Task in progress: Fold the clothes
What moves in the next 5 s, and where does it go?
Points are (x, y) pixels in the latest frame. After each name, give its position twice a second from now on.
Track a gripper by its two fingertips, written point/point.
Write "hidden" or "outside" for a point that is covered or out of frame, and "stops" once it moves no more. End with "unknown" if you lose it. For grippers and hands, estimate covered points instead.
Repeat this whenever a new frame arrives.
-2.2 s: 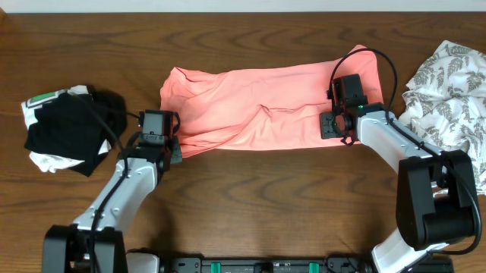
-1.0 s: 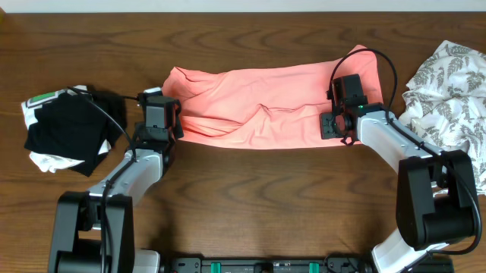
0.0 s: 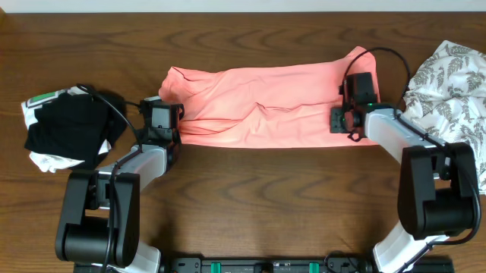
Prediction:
pink shirt: (273, 105) (275, 104) (275, 109) (277, 124) (278, 134) stops
robot's left gripper: (155, 129)/(156, 129) (153, 134)/(154, 133) (152, 135)/(154, 134) (152, 153)/(153, 153) (153, 162)/(155, 162) (144, 165)/(156, 163) (148, 162)/(164, 159) (143, 146)/(164, 141) (141, 141)/(164, 136) (156, 127)/(182, 125) (165, 89)/(190, 88)
robot's right gripper: (334, 122)/(350, 122) (345, 123)/(359, 124) (345, 125)/(360, 127) (347, 149)/(364, 151) (349, 162)/(366, 164) (348, 161)/(366, 164) (349, 160)/(366, 163) (353, 137)/(374, 140) (353, 128)/(376, 131) (345, 115)/(372, 116) (364, 64)/(395, 68)

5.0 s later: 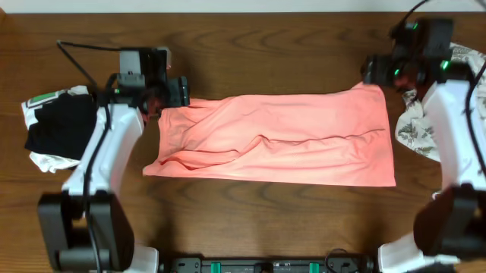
robot's left gripper: (165, 89)/(190, 88) (167, 98)/(189, 95) (169, 102)/(190, 98) (169, 102)/(191, 98) (169, 102)/(191, 98) (169, 102)/(191, 98) (168, 98)/(190, 94) (166, 99)/(187, 96) (175, 100)/(180, 99) (178, 104)/(182, 103) (186, 113)/(190, 112)
robot's right gripper: (364, 64)/(395, 68) (367, 62)/(394, 67) (360, 75)/(382, 80) (359, 73)/(380, 78) (362, 79)/(372, 81) (365, 81)/(368, 81) stops

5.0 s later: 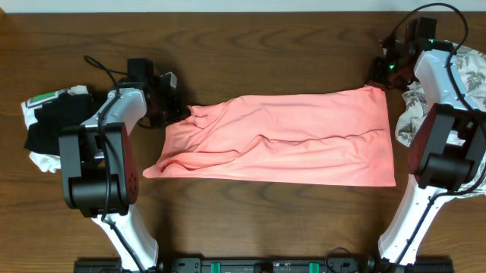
pink shirt: (280, 139) (279, 139) (278, 140) (278, 140) (277, 142) (276, 145) (275, 147) stops
robot's left gripper: (186, 113)/(190, 112) (177, 107)/(180, 106) (178, 106)/(179, 106) (182, 111)/(182, 111) (171, 117)/(172, 117) (172, 120)/(172, 120) (166, 121)/(167, 121) (164, 124)/(165, 124) (163, 129)/(164, 129) stops
robot's right gripper: (367, 82)/(367, 82) (363, 95)/(363, 95) (368, 94)/(368, 94) (362, 100)/(362, 100) (362, 111)/(362, 111) (370, 117)/(370, 117) (385, 125)/(385, 125) (394, 129)/(394, 129) (391, 138)/(393, 139) (386, 132)/(396, 137) (352, 93)/(359, 96)

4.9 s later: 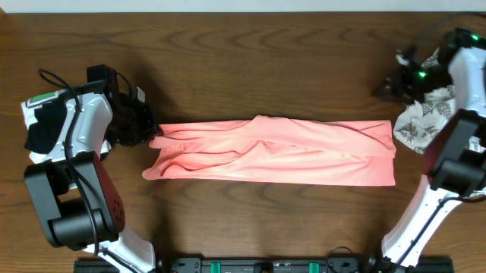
robot's right gripper: (369, 93)/(376, 97) (290, 103)/(298, 102) (283, 106)/(289, 103) (287, 117)/(293, 115) (286, 128)/(293, 126) (277, 126)/(279, 125) (274, 134)/(277, 131) (267, 127)/(271, 124) (247, 126)/(250, 123) (247, 150)/(250, 147) (246, 144)/(249, 142)

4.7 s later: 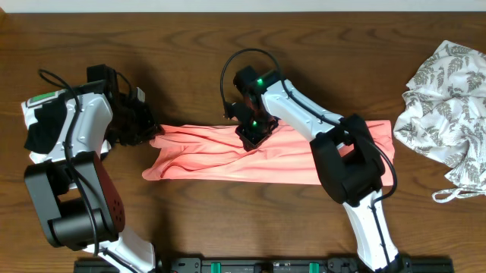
robot's left gripper: (161, 132)/(164, 130) (161, 132)/(164, 130) (161, 132)/(164, 130) (158, 143)/(170, 135) (155, 144)/(161, 140) (146, 111)/(149, 110) (174, 125)/(176, 123) (167, 146)/(171, 145) (163, 154)/(167, 152) (153, 152)/(157, 149) (164, 191)/(168, 189)
robot's right gripper: (246, 149)/(249, 147) (245, 132)/(248, 129) (265, 122)/(269, 120) (273, 138)/(277, 137) stops

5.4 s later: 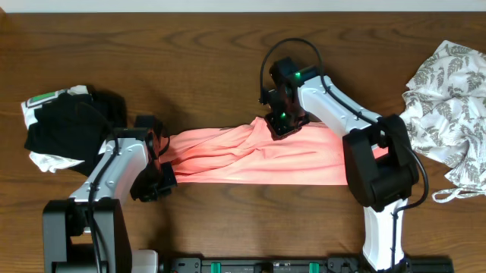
robot's left gripper: (161, 196)/(167, 194) (158, 191)/(166, 188) (161, 189)/(162, 189) (161, 178)/(161, 177) (155, 157)/(156, 156) (150, 151)/(150, 151) (151, 158)/(151, 158) (174, 188)/(175, 188) (165, 174)/(165, 174) (156, 174)/(157, 174) (152, 163)/(156, 162)

